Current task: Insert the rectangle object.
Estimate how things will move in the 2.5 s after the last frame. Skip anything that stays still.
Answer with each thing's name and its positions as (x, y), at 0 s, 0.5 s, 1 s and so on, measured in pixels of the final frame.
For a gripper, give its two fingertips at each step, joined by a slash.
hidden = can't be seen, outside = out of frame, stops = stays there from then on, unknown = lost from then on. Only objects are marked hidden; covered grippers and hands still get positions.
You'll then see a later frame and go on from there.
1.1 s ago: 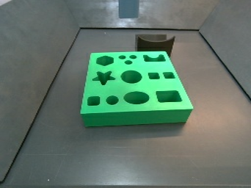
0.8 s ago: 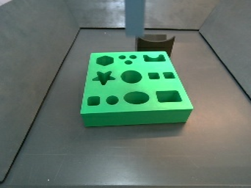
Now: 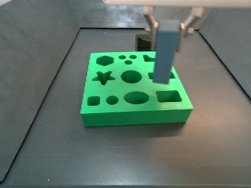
blue rectangular block: (166, 53) (170, 57) (167, 62) (171, 72) (173, 76) (175, 78)
gripper: (177, 49)/(156, 47) (180, 55)/(160, 50) (174, 61)/(158, 53) (174, 76)/(164, 66) (174, 80)/(167, 68) (173, 81)/(169, 70)

